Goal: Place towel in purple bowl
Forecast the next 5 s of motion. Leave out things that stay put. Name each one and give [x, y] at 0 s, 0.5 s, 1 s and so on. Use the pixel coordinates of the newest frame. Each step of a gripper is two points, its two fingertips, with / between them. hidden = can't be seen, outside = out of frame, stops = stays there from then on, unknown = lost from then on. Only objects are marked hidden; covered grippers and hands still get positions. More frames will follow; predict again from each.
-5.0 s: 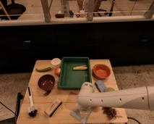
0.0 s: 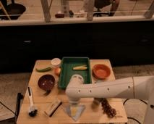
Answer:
gray-blue towel: [75, 112] [75, 112] [74, 110] [73, 109] [73, 109] [71, 106] [70, 104] [68, 100] [64, 96] [59, 91] [55, 88]
robot's right gripper: [73, 117]/[71, 98] [74, 117]/[72, 99] [75, 112]/[75, 105] [76, 109]/[76, 108] [76, 109]/[76, 108] [75, 106]/[74, 105] [73, 103]/[73, 102] [71, 99]/[71, 98] [68, 95]/[67, 94] [63, 92]/[63, 91] [59, 87]/[59, 86]

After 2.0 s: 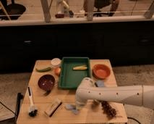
gray-blue towel: [73, 109] [71, 106] [70, 104] [68, 100] [64, 96] [59, 91] [55, 88] [53, 86] [51, 84] [48, 82] [46, 81]
robot's right gripper: [76, 109]/[76, 108] [75, 106]/[74, 105] [73, 103]/[73, 102] [71, 99]/[71, 98] [68, 95]/[67, 94] [63, 92]/[63, 91] [59, 87]/[59, 86] [55, 85]/[54, 84] [52, 82]/[52, 81] [50, 80]/[50, 79] [48, 79]/[48, 79]

